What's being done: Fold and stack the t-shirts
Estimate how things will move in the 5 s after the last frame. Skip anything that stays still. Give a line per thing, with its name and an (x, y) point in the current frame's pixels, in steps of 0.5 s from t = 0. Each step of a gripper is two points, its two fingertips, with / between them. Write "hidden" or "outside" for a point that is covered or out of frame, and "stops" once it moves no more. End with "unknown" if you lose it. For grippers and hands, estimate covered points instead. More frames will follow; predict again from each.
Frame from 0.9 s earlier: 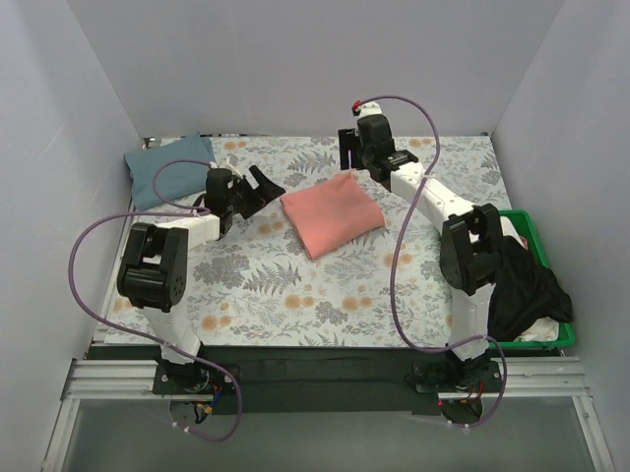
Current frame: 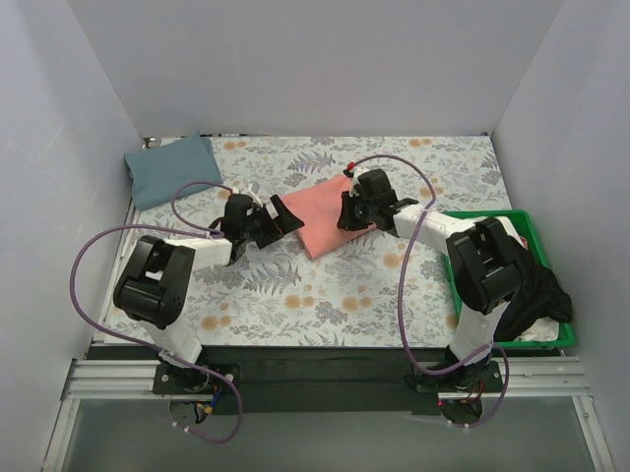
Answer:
folded pink t-shirt: (331, 213) (329, 214) (329, 214) (330, 215) (322, 208) (297, 191) (264, 170) (237, 155) (218, 148) (204, 145) (190, 142)
robot's left gripper: (282, 236)/(304, 223) (290, 241)/(311, 227) (303, 233)/(320, 221) (314, 228)/(317, 226) (307, 217)/(310, 216) (266, 187)/(270, 187) (233, 165)/(237, 165) (208, 143)/(212, 144) (195, 138)/(198, 139) (174, 132)/(178, 132) (163, 124)/(167, 124)
robot's right gripper: (338, 224)/(339, 224) (343, 237)/(343, 237) (343, 238)/(343, 238) (344, 239)/(344, 239) (350, 238)/(357, 236) (367, 235)/(376, 233) (370, 239)/(379, 236) (371, 245)/(379, 243) stops

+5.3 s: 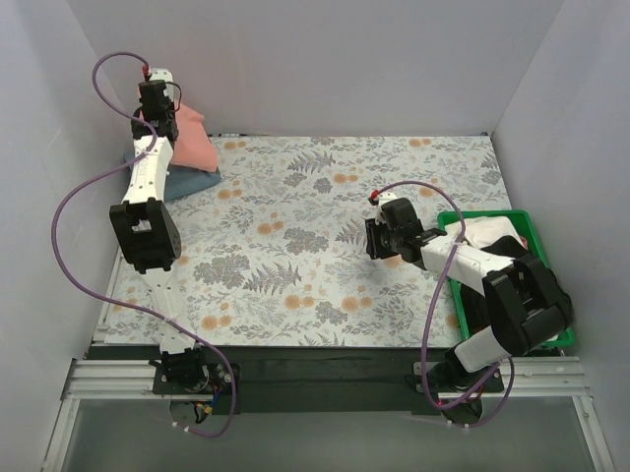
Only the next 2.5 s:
folded pink t-shirt: (182, 139) (174, 143) (169, 158) (164, 165) stops
robot's left gripper: (155, 126)/(159, 126) (144, 138)/(148, 138) (117, 149)/(148, 144) (168, 151)/(201, 142) (266, 226)/(297, 224) (266, 219)/(299, 217)
robot's right gripper: (367, 249)/(376, 247) (367, 251)/(375, 248) (366, 251)/(376, 248) (369, 243)/(379, 240) (375, 238)/(386, 236) (378, 236)/(389, 234)

